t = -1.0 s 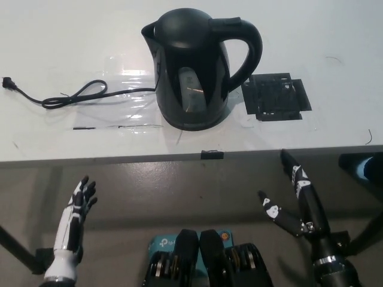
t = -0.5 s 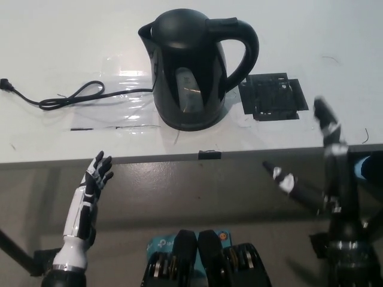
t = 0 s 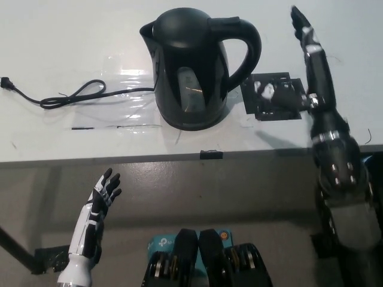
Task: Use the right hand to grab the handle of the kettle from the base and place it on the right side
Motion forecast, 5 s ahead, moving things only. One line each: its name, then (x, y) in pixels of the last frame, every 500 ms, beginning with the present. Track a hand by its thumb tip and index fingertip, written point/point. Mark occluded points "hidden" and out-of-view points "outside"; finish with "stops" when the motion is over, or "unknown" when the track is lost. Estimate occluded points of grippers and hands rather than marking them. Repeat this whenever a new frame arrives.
black electric kettle: (197, 67) (197, 67) (196, 66) (196, 64) (198, 61) (205, 47) (236, 16) (276, 16) (289, 46) (285, 59) (282, 59)
left robot hand: (96, 190)/(110, 169) (96, 194)/(110, 173) (95, 195)/(110, 174) (95, 196)/(109, 175) (93, 196)/(108, 175) (92, 198)/(107, 177) (91, 202)/(106, 181) (91, 205)/(106, 184) (91, 207)/(106, 185) (91, 208)/(106, 187) (91, 209)/(106, 189)
right robot hand: (251, 85)/(294, 7) (233, 53)/(280, 0) (232, 47)/(271, 0) (230, 34)/(264, 0) (234, 33)/(251, 0) (244, 23)/(253, 0) (285, 6)/(293, 0) (324, 0)/(331, 0) (331, 25)/(337, 10) (324, 47)/(343, 12) (321, 64)/(346, 23)

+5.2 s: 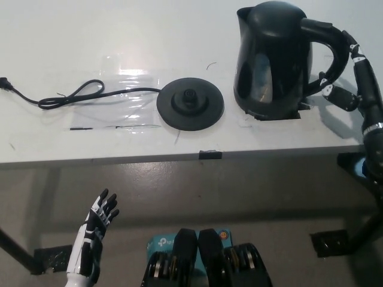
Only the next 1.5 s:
left robot hand: (92, 210)/(107, 190) (91, 210)/(106, 190) (90, 214)/(104, 193) (88, 217)/(103, 196)
right robot hand: (322, 73)/(344, 32) (313, 111)/(359, 41) (290, 188)/(337, 129) (276, 223)/(315, 174)

